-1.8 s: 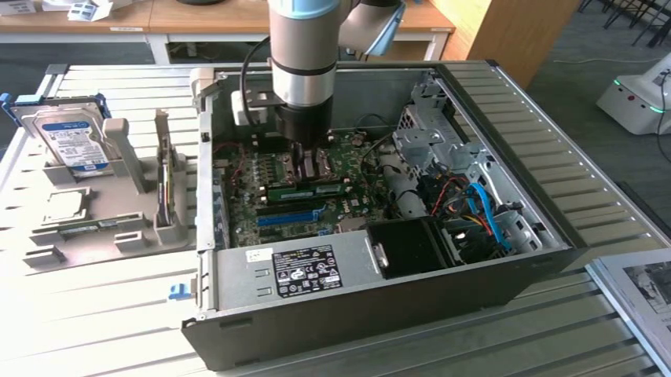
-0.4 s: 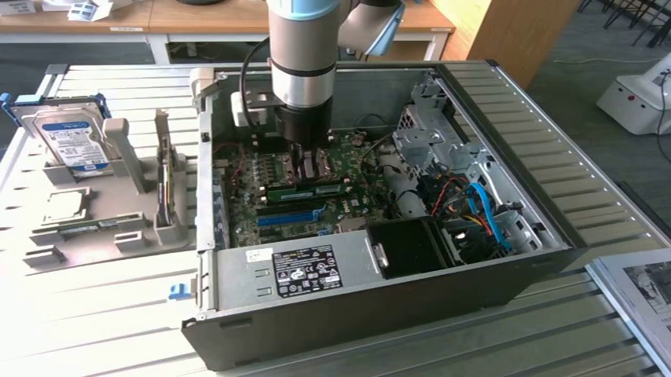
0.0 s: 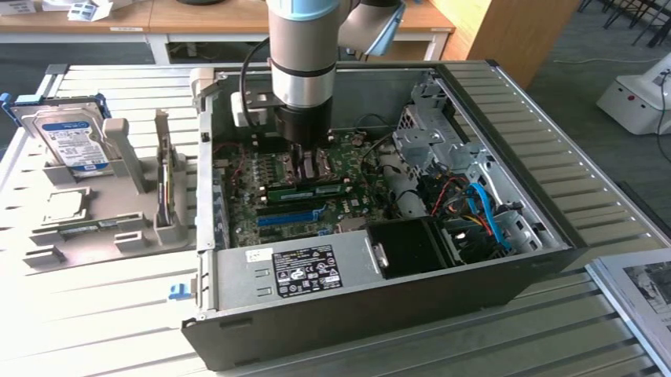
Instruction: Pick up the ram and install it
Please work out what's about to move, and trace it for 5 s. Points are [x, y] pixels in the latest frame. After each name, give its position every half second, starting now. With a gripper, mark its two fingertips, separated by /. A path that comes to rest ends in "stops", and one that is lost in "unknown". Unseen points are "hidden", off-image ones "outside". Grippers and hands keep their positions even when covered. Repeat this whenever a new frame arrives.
black robot gripper: [304, 190]/[303, 187] [304, 190]/[303, 187] [304, 190]/[303, 187] [304, 190]/[303, 187] [304, 190]/[303, 188] [304, 191]/[303, 188] [304, 191]/[303, 188] [304, 187]/[303, 185] [304, 183]/[303, 181] [304, 178]/[303, 176] [304, 173]/[303, 170]

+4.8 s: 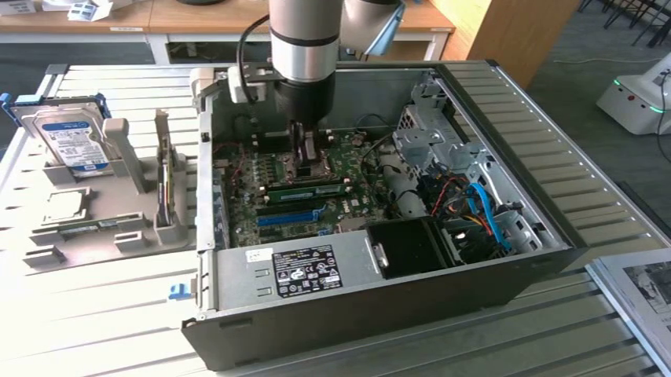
black robot gripper: [304, 175]/[303, 173] [304, 169]/[303, 167] [304, 163]/[303, 161] [304, 155]/[303, 153] [304, 147]/[303, 145] [304, 139]/[303, 137] [304, 134]/[303, 131] [304, 129]/[303, 127] [304, 125]/[303, 123] stops

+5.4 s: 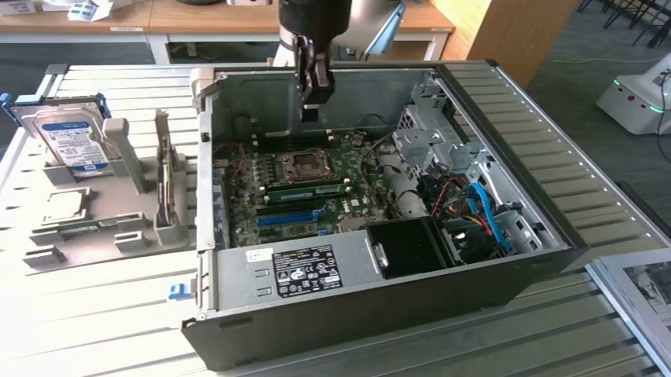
black robot gripper: [309, 121]/[308, 119] [317, 121]/[316, 119] [321, 120]/[320, 118] stops

